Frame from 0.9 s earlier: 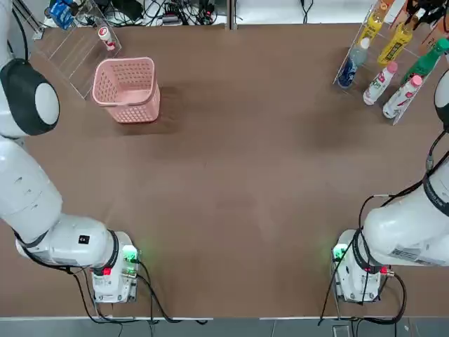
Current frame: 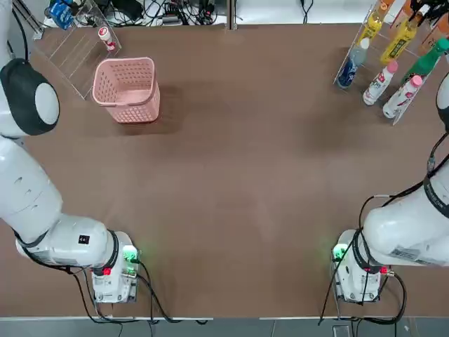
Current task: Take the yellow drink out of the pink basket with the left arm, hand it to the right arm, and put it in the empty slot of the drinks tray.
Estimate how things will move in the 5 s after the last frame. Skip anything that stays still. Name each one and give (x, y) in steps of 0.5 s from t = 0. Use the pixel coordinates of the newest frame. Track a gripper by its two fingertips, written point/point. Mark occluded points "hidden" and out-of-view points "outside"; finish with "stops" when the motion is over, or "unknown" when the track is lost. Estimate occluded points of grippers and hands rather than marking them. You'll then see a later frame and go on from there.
right gripper: (409, 21)/(417, 26) (408, 26)/(417, 31) (406, 30)/(415, 35) (404, 30)/(414, 35) (403, 29)/(413, 35) outside outside outside outside outside outside

